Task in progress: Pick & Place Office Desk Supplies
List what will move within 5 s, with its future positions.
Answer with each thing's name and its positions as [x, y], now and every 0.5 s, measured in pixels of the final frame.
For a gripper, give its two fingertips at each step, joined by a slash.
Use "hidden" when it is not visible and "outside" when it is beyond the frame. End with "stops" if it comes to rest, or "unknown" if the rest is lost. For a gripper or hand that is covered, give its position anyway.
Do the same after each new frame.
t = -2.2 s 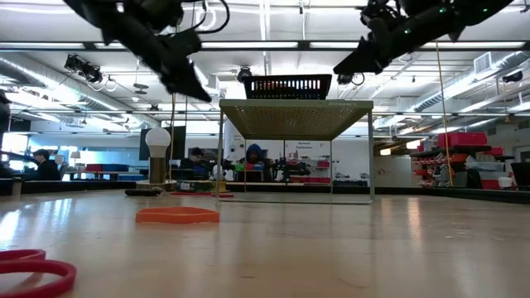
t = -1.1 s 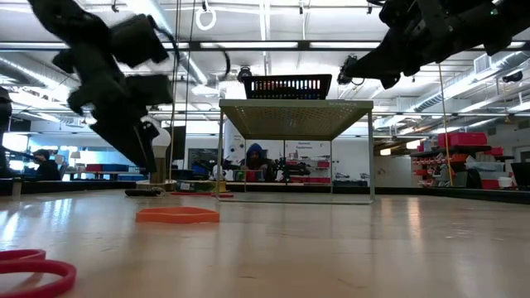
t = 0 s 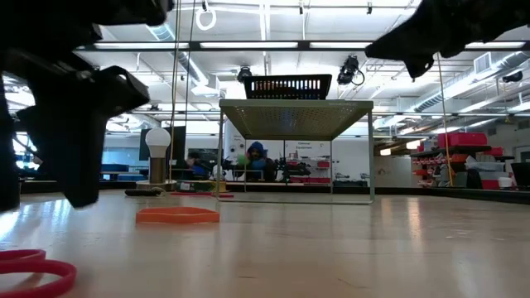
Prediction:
red cord loop: [21, 272] [40, 243] [73, 195] [237, 170] [294, 169] [305, 159] [290, 113] [302, 32] [315, 76] hidden hidden
robot's left gripper: [88, 196]/[11, 196] [37, 254]/outside [139, 85]/[138, 85] [287, 61]/[287, 61] [314, 90]/[314, 90] [311, 70]/[311, 70] [230, 81]/[232, 71] [199, 96]/[199, 87] [199, 96]/[199, 88] [199, 99]/[200, 91] [192, 103]/[194, 98]
robot's right gripper: [367, 53]/[367, 54] [377, 34]/[377, 35] [388, 19]/[387, 20] [372, 46]/[365, 59] [311, 70]/[311, 107] [292, 99]/[292, 103] [287, 51]/[287, 52] outside [308, 71]/[308, 71] [303, 90]/[312, 94] [323, 61]/[326, 63]

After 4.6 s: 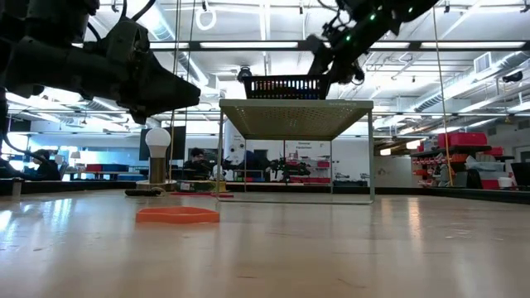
black coiled band: [145, 192] [145, 192] [146, 192] [153, 192] [157, 192] [165, 144] [173, 97] [188, 79] [206, 95] [220, 79] [255, 48]
robot's left gripper: [198, 100]/[200, 92] [184, 117]/[186, 114] [134, 182]/[136, 181] [147, 189]/[147, 194] [148, 195]/[146, 201] [145, 195]/[145, 195] [152, 113]/[151, 111] [178, 98]/[178, 96] [204, 97]/[203, 95] [205, 82]/[202, 72] [190, 83]/[182, 66]
robot's right gripper: [304, 82]/[315, 88] [326, 60]/[326, 60] [346, 34]/[346, 35] [353, 15]/[354, 16] [354, 15]/[354, 17] [354, 15]/[354, 16] [345, 29]/[345, 31] [278, 49]/[278, 56] [241, 81]/[237, 74] [231, 81]/[231, 80] [274, 12]/[275, 12]

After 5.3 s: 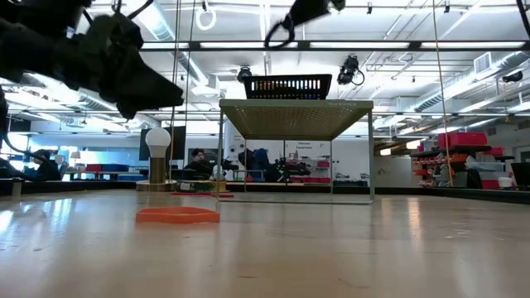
black coiled band: [280, 33] [285, 73] hidden hidden hidden hidden hidden hidden hidden hidden hidden
orange band: [177, 215] [177, 215] [177, 215] [177, 215] [177, 215] [177, 215] [206, 177] [257, 112] [279, 90] [319, 50] [340, 12]
robot's left gripper: [183, 100]/[182, 92] [182, 108]/[181, 100] [181, 111]/[180, 102] [172, 141]/[168, 134] [163, 175]/[153, 170] [166, 197]/[138, 198] [152, 194]/[152, 194] [257, 84]/[257, 84] [269, 61]/[269, 61] [245, 55]/[241, 43] [204, 74]/[204, 67]
robot's right gripper: [283, 25]/[284, 25] [289, 83]/[291, 84] [288, 56]/[294, 63] [330, 40]/[330, 41] [356, 54]/[356, 55] [359, 61]/[359, 62] [358, 57]/[358, 58] [330, 53]/[325, 63] [283, 77]/[279, 82] [304, 45]/[303, 45] [325, 11]/[326, 11]

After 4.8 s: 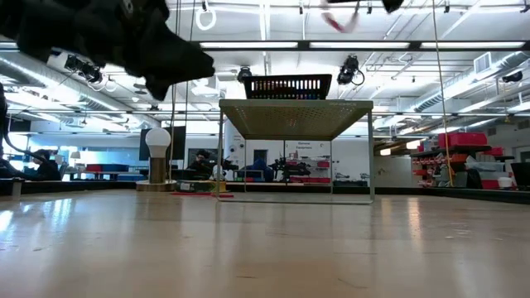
yellow and green box: [201, 186] [201, 186] [201, 186] [201, 186] [201, 186] [201, 186] [201, 186] [188, 172] [174, 121] [192, 70] [220, 56]
robot's left gripper: [216, 69]/[214, 60] [204, 82]/[204, 76] [204, 80]/[204, 74] [204, 106]/[206, 103] [194, 152]/[201, 152] [194, 178]/[202, 180] [197, 187]/[199, 188] [181, 170]/[181, 170] [162, 123]/[162, 123] [183, 70]/[183, 70] [211, 45]/[211, 45]
robot's right gripper: [326, 0]/[326, 1] [319, 70]/[319, 70] [310, 106]/[314, 107] [315, 76]/[323, 79] [319, 77]/[319, 78] [318, 77]/[319, 78] [318, 76]/[319, 77] [315, 74]/[316, 75] [314, 45]/[315, 48] [261, 6]/[266, 25] [255, 15]/[260, 36]

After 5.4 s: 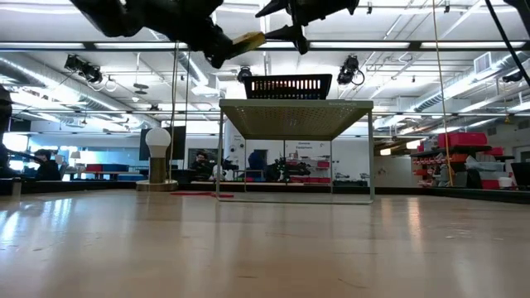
yellow and green box: [243, 45] [245, 41] [248, 36] [263, 47] [279, 71] hidden hidden hidden hidden hidden hidden
robot's left gripper: [233, 46]/[233, 46] [240, 43]/[240, 43] [238, 43]/[239, 43] [227, 56]/[234, 58] [228, 61]/[231, 57] [231, 70]/[234, 66] [231, 71]/[234, 66] [231, 71]/[234, 67] [240, 58]/[240, 58] [203, 65]/[202, 63] [46, 110]/[36, 104]
robot's right gripper: [255, 16]/[261, 37] [258, 28]/[266, 47] [253, 28]/[257, 40] [266, 38]/[268, 43] [285, 67]/[286, 70] [285, 78]/[286, 80] [280, 82]/[281, 85] [276, 79]/[278, 83] [295, 50]/[295, 50] [344, 54]/[345, 54] [361, 38]/[361, 38]

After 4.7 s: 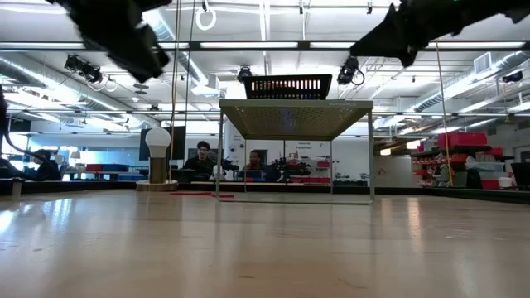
robot's left gripper: [166, 75]/[164, 73] outside outside outside [231, 44]/[232, 43] [272, 78]/[273, 78] [273, 66]/[278, 63] [222, 73]/[222, 73] [188, 133]/[189, 133] [202, 183]/[206, 183] [201, 196]/[201, 196]
robot's right gripper: [349, 53]/[349, 53] [369, 26]/[368, 27] [375, 3]/[375, 3] [375, 3]/[375, 4] [376, 12]/[375, 13] [376, 15]/[375, 16] [376, 18]/[376, 18] [376, 26]/[376, 27] [370, 32]/[370, 33] stops

